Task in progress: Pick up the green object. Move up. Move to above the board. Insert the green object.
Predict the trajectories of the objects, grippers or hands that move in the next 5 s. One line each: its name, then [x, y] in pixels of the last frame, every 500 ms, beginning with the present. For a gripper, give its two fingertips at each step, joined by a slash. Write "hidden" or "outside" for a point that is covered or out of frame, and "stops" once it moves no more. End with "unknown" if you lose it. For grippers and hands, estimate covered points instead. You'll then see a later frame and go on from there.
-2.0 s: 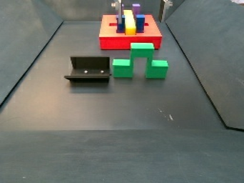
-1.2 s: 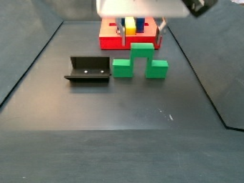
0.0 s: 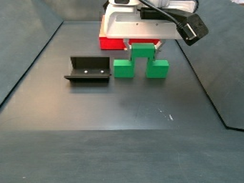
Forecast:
green arch-shaped block: [141, 62] [142, 62] [143, 62] [144, 61] [146, 47] [152, 13] [154, 0] hidden hidden hidden [138, 0]
gripper: [132, 59]/[149, 59] [135, 59]/[147, 59] [136, 57]/[149, 57] [137, 58]/[150, 58] [138, 47]/[151, 47] [143, 6]/[159, 6] outside outside outside outside outside

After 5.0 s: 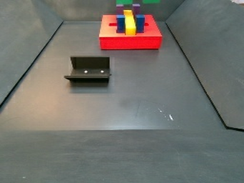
green arch-shaped block: [138, 0] [129, 1] [130, 3] [130, 5] [129, 7] [129, 10] [129, 12] [129, 13] stops
gripper: outside outside outside outside [126, 1]/[135, 1] [123, 4]/[132, 4] [124, 8]/[134, 8] stops

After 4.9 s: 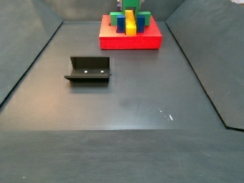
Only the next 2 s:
green arch-shaped block: [130, 13] [130, 14] [129, 17] [129, 20] [128, 23]
gripper: [125, 9]/[134, 9] [125, 9]/[134, 9] [124, 9]/[133, 10] [123, 18]/[132, 18] [123, 21]/[132, 21]

